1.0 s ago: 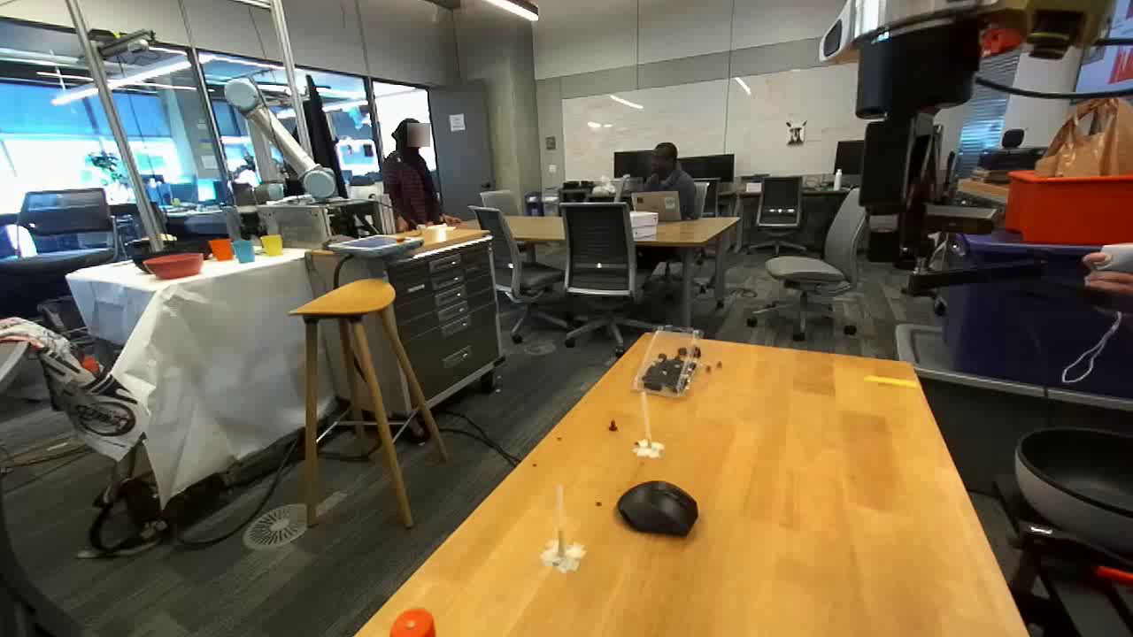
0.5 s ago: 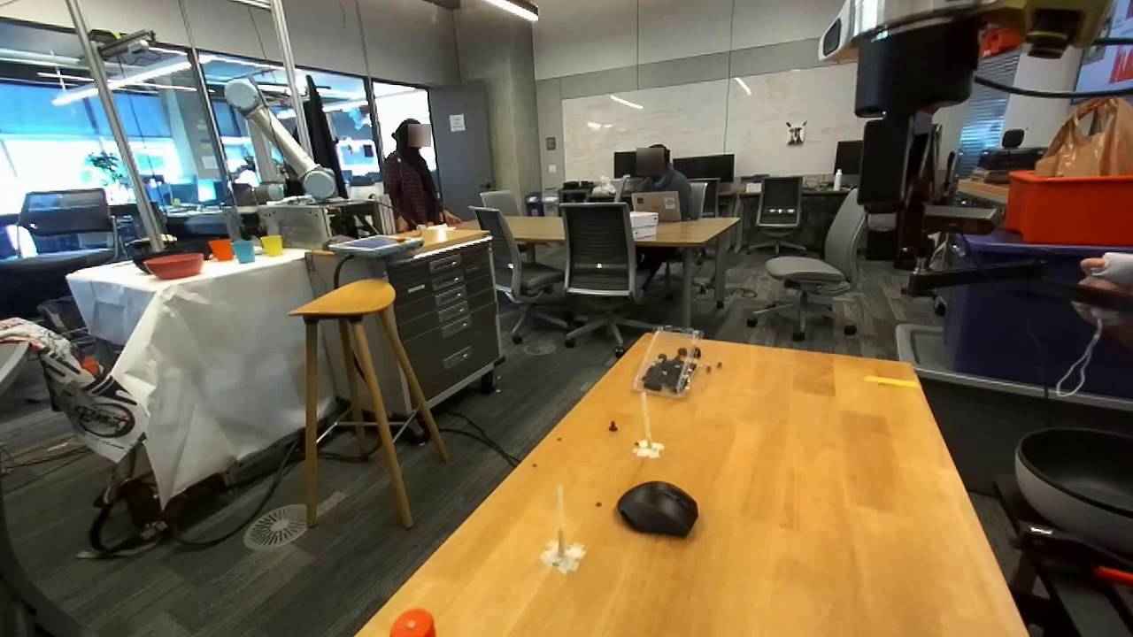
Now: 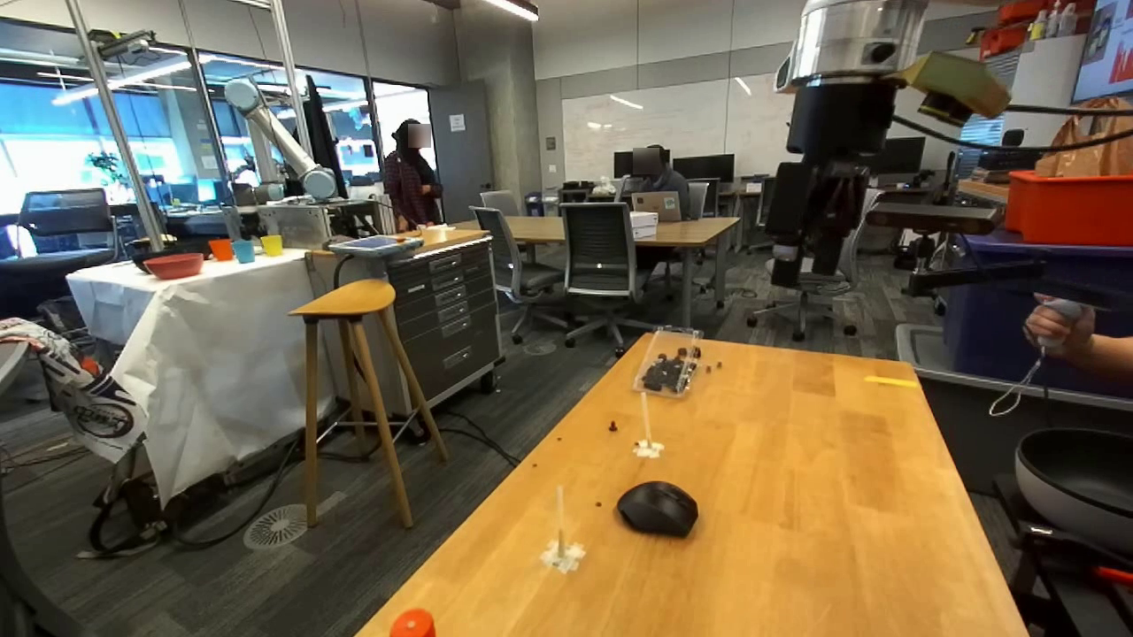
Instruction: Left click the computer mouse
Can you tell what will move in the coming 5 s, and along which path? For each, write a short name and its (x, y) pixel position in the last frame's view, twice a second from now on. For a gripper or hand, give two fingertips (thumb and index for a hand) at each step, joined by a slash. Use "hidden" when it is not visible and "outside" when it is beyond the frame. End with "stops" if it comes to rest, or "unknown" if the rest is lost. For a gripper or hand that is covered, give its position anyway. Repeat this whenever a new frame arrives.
human hand: (1037, 304)/(1027, 326) (1019, 326)/(1012, 352) (1000, 360)/(994, 384) (988, 388)/(985, 411) (983, 407)/(981, 430) (979, 419)/(979, 440) (977, 427)/(981, 450) (990, 399)/(993, 422) (1004, 366)/(1007, 387) (1029, 317)/(1035, 333) (1041, 292)/(1032, 304)
gripper: (823, 273)/(786, 285) (766, 337)/(745, 346) (728, 388)/(727, 389) (706, 429)/(705, 429) (693, 458)/(692, 458) (691, 478)/(690, 478) (687, 490)/(686, 490) (681, 490)/(680, 490) (675, 484)/(674, 485) (670, 441)/(670, 442) (697, 375)/(696, 375)

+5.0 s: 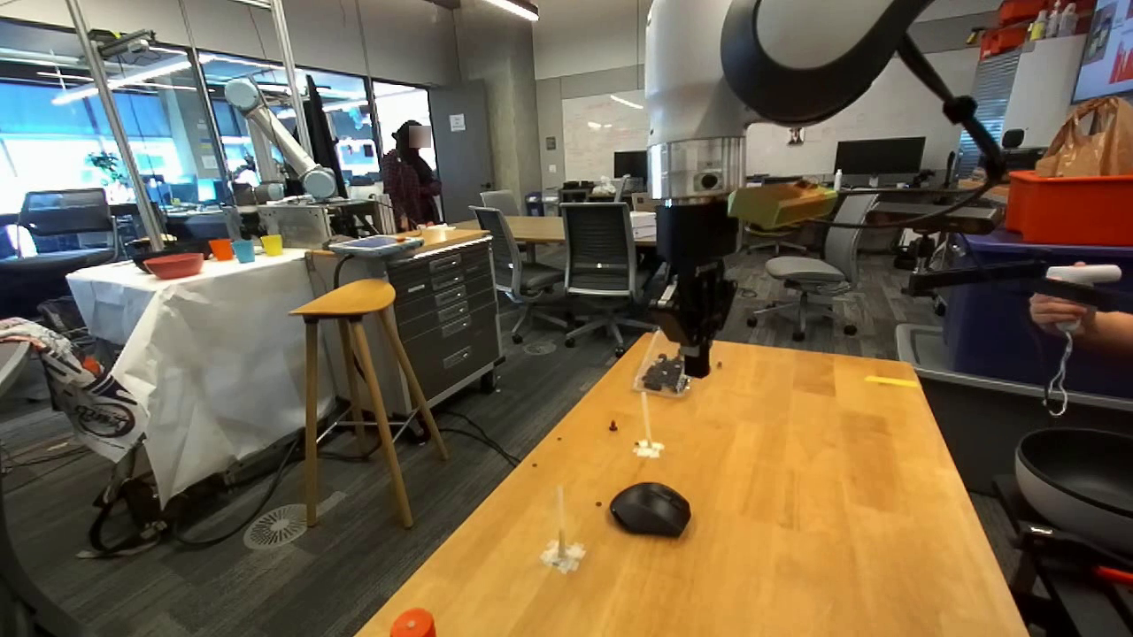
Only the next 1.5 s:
human hand: (1041, 292)/(1032, 304) (1046, 280)/(1039, 294) (1052, 268)/(1045, 284) (1055, 260)/(1050, 278)
gripper: (697, 375)/(696, 375) (759, 317)/(758, 318) stops

